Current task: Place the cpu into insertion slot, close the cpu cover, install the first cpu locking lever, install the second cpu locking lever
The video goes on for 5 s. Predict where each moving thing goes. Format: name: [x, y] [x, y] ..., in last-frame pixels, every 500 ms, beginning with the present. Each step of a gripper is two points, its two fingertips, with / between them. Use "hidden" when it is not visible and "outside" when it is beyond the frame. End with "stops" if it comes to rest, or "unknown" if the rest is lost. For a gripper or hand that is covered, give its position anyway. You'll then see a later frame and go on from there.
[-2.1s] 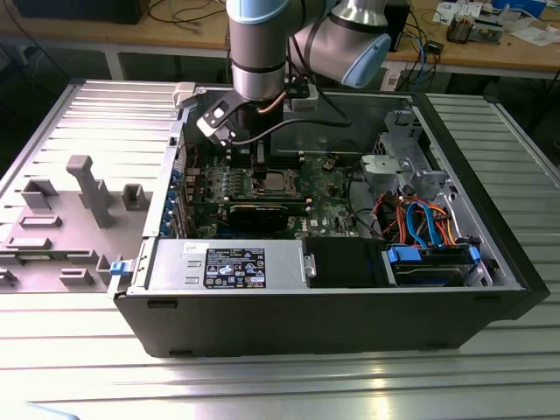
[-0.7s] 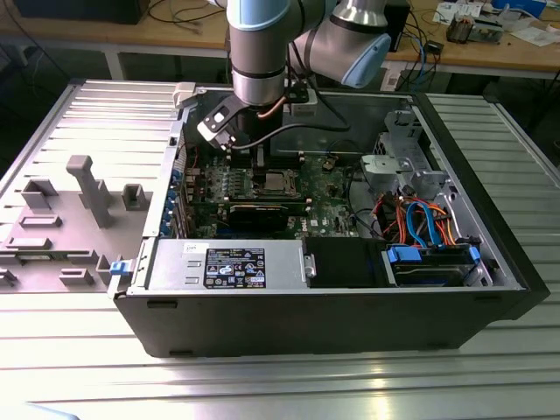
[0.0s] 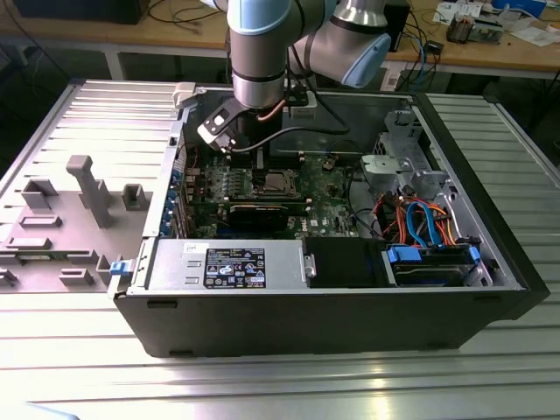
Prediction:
gripper: [259, 187]/[259, 186] [260, 185]/[259, 185] [261, 184]/[261, 184] [268, 184]/[268, 184] [273, 185]/[273, 184] stops

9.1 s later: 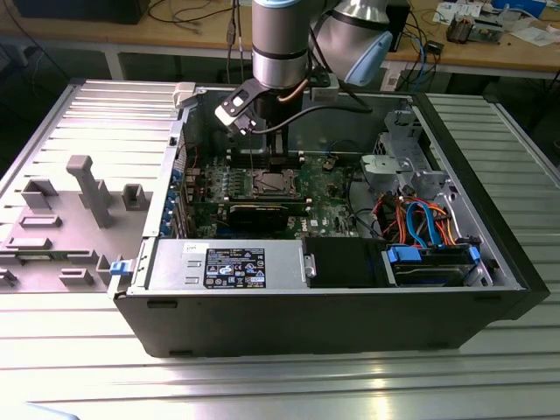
gripper: [275, 174]/[275, 174] [275, 173]/[275, 173] [275, 173]/[275, 173] [275, 173]/[275, 172] [275, 172]/[275, 171] [275, 169]/[275, 169] [275, 169]/[275, 169] [275, 169]/[275, 169] [276, 166]/[276, 166] [276, 162]/[276, 162] [276, 159]/[276, 158]

